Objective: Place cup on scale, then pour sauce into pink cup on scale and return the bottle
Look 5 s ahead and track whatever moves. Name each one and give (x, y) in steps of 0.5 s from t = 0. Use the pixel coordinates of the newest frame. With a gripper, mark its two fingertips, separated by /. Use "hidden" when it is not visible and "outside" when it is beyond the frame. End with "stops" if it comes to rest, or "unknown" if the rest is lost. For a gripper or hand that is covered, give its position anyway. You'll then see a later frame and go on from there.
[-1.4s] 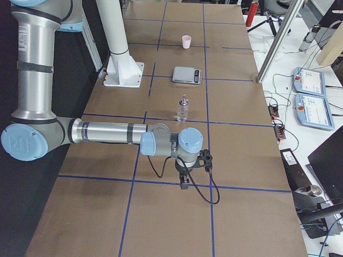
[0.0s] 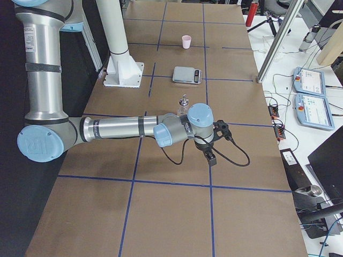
pink cup: (186, 42) (186, 42) (186, 42) (186, 42) (186, 42) (187, 42) (187, 42) (187, 44) (187, 53) (185, 64) (184, 67)
right gripper: (213, 165)/(212, 160) (214, 163)/(213, 157) (215, 160)/(214, 154) (216, 157)/(215, 151) (216, 157)/(215, 151) (216, 157)/(215, 151) (216, 157)/(215, 151) (216, 157)/(215, 151) (216, 156)/(215, 150) (216, 156)/(214, 150) (214, 149)/(213, 143)
left gripper: outside outside outside (195, 26)/(195, 24) (190, 34)/(190, 32) (188, 38)/(188, 35) (187, 38)/(187, 36) (187, 39)/(187, 38) (187, 48)/(187, 47) (185, 58)/(185, 57) (185, 55)/(186, 52)

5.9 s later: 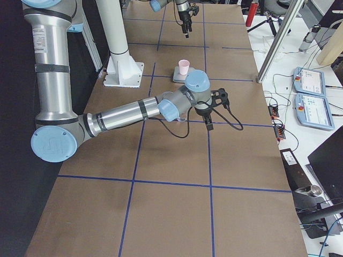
right gripper: (210, 130)/(209, 125) (195, 104)/(195, 99) (184, 101)/(185, 93) (173, 99)/(176, 87) (175, 106)/(177, 94) (177, 113)/(178, 100) (181, 114)/(183, 103) (184, 114)/(185, 104) (185, 114)/(186, 105) (186, 114)/(186, 105) (188, 112)/(188, 104)
left gripper: (187, 38)/(190, 32) (197, 18)/(201, 11) outside outside outside outside outside outside outside outside outside

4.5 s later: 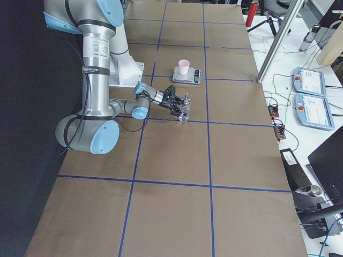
clear glass bottle with metal spout: (185, 109) (187, 107) (190, 98) (193, 90) (193, 84) (192, 75) (192, 72) (192, 71) stops
right gripper: (186, 114)/(186, 105) (188, 112)/(188, 104) (192, 102)/(192, 95) (195, 94)/(194, 87) (196, 87)/(194, 81) (195, 75)/(192, 72) (195, 70)/(191, 71) (195, 68)/(191, 72) (195, 65)/(191, 73) stops

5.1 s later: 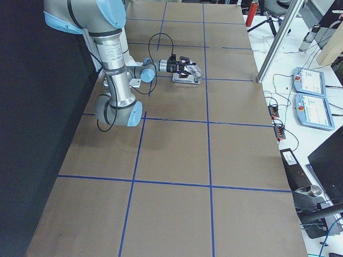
clear glass bottle with metal spout: (192, 69) (192, 69) (193, 69) (193, 69) (193, 69) (193, 70) (192, 69) (191, 69) (189, 80) (189, 88) (189, 95)
right gripper: (195, 64)/(191, 74) (195, 64)/(191, 74) (195, 64)/(191, 74) (195, 64)/(191, 74) (195, 64)/(191, 74) (195, 66)/(191, 72) (194, 68)/(191, 69) (193, 72)/(191, 67) (192, 84)/(190, 77) (192, 94)/(191, 86) (192, 100)/(191, 92)

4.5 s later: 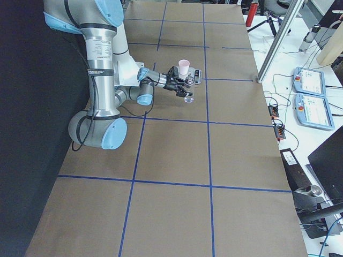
clear glass bottle with metal spout: (189, 89) (189, 95) (190, 101) (190, 104) (189, 105) (189, 106) (189, 107) (188, 108) stops
right gripper: (192, 94)/(191, 86) (192, 101)/(191, 92) (191, 107)/(191, 98) (191, 110)/(191, 102) (191, 111)/(191, 102) (191, 112)/(191, 103) (190, 113)/(190, 104) (189, 114)/(189, 104) (187, 114)/(188, 104) (185, 115)/(186, 103) (179, 115)/(180, 103)

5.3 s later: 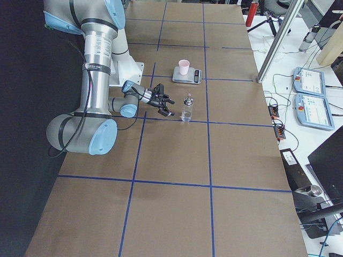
right gripper: (173, 115)/(174, 103) (180, 130)/(182, 121) (187, 146)/(190, 140) (193, 160)/(196, 155) (195, 168)/(196, 163) (194, 177)/(194, 171) (187, 187)/(187, 180) (186, 184)/(187, 178) (184, 184)/(184, 178) (181, 184)/(181, 178) (181, 184)/(181, 177)

